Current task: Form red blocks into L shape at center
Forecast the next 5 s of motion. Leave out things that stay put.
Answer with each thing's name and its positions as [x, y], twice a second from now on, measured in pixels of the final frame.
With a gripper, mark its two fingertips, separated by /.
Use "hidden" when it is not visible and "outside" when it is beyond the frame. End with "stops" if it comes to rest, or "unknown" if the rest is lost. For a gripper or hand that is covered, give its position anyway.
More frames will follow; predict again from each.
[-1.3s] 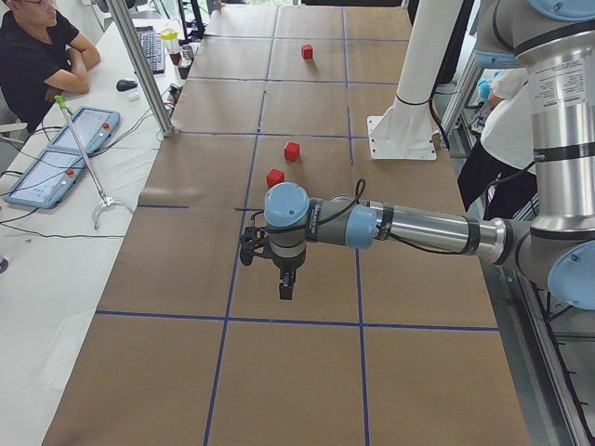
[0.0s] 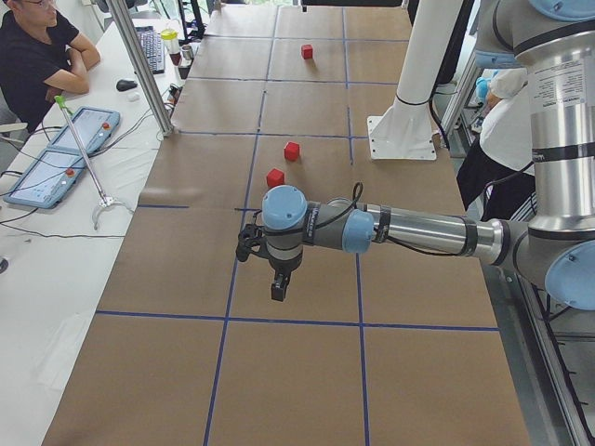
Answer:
red block: [307, 51] [307, 51] [307, 51] [307, 51] [307, 52] [306, 52] [304, 70] [301, 98] [301, 115] [302, 123] [303, 131]
robot's left gripper: [281, 296]/[290, 265] [281, 293]/[290, 262] [282, 290]/[291, 260] [281, 289]/[291, 259] [282, 289]/[291, 258] [281, 287]/[291, 257] stops
robot's right gripper: [307, 15]/[306, 8] [308, 29]/[303, 21] [310, 42]/[305, 35] [307, 51]/[303, 43] [308, 55]/[304, 47] [307, 56]/[304, 51] [302, 64]/[300, 59] [300, 99]/[299, 93] [297, 128]/[299, 121] [299, 136]/[300, 128] [300, 138]/[301, 130]

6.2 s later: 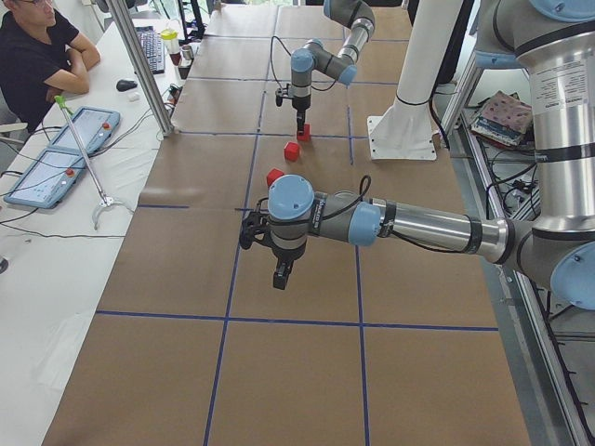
red block: [292, 151] hidden hidden hidden hidden [292, 151] [292, 151] [290, 147] [287, 139] [284, 132] [286, 131]
robot's left gripper: [282, 283]/[292, 253] [281, 280]/[291, 250] [269, 245]/[280, 217] [272, 186]/[284, 165] [283, 155]/[293, 137] [287, 152]/[296, 137] [284, 157]/[292, 142] [283, 156]/[289, 145] [280, 144]/[284, 136] [276, 136]/[280, 128] [281, 135]/[284, 127]
robot's right gripper: [300, 137]/[301, 125] [294, 127]/[295, 115] [287, 96]/[290, 87] [290, 73]/[290, 65] [292, 64]/[291, 56] stops

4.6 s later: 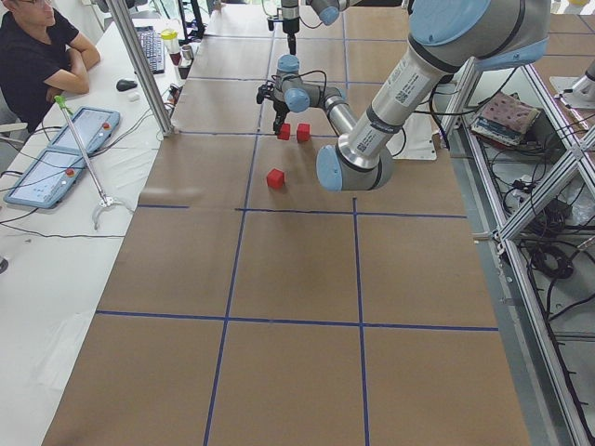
robot's left gripper: [277, 135]/[280, 127] [281, 135]/[285, 127] [284, 135]/[288, 127] [286, 134]/[289, 126] [287, 134]/[290, 126] [288, 135]/[291, 127] [287, 134]/[292, 121] [278, 126]/[283, 111] [260, 138]/[269, 123] [254, 167]/[266, 151] [265, 178]/[274, 161]

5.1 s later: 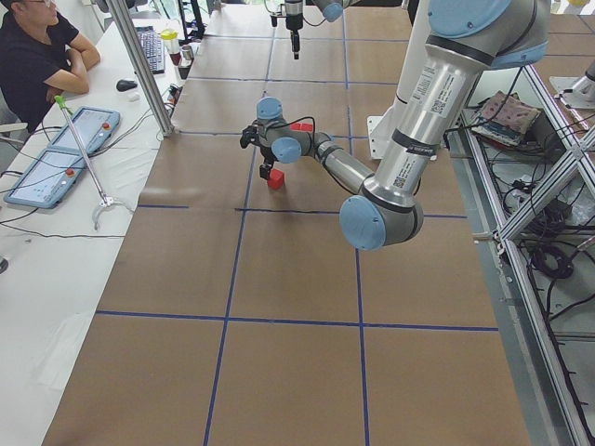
red block: [275, 178] [275, 179] [275, 179] [278, 167] [280, 153] [283, 144] [286, 142] [290, 140] stops
robot's left gripper: [266, 179]/[275, 161] [270, 182]/[279, 165] [270, 184]/[278, 169] [266, 182]/[272, 172] [270, 164]/[269, 154] [287, 148]/[278, 142] [291, 145]/[279, 142] [295, 144]/[282, 143] stops

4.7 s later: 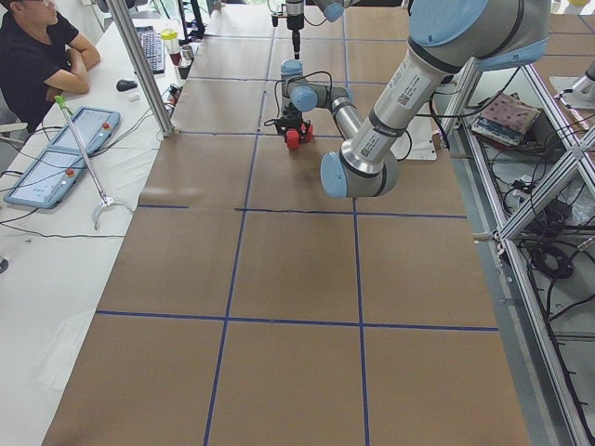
robot's left gripper: [299, 143]/[287, 143] [298, 143]/[286, 142] [297, 142]/[285, 141] [297, 142]/[285, 141] [299, 142]/[287, 141] [303, 141]/[283, 139] [301, 134]/[280, 129] [293, 138]/[274, 128] [277, 170]/[263, 153] [263, 226]/[261, 202] [263, 292]/[270, 262]
robot's right gripper: [298, 62]/[298, 54] [298, 62]/[298, 54] [298, 62]/[298, 54] [298, 62]/[298, 54] [298, 62]/[298, 54] [299, 62]/[298, 54] [298, 60]/[298, 53] [291, 45]/[293, 37] [287, 24]/[290, 18] [289, 11]/[290, 3] [296, 1]/outside

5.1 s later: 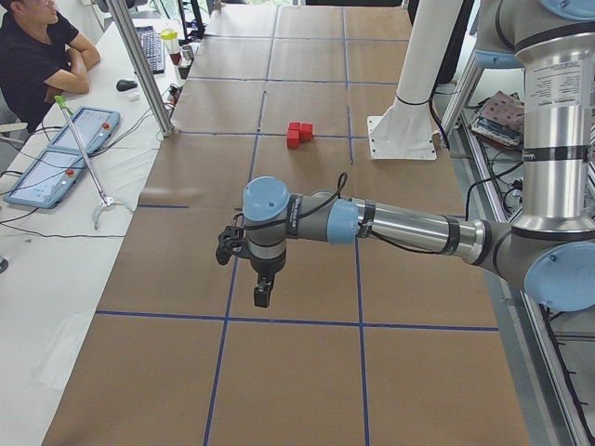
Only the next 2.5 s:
robot's left gripper: [264, 298]/[271, 268] [275, 311]/[281, 278] [279, 308]/[285, 274] [280, 305]/[286, 271] [281, 307]/[286, 274] [279, 314]/[286, 281]
robot's right gripper: [297, 1]/outside [299, 0]/outside [302, 2]/outside [305, 4]/outside stops

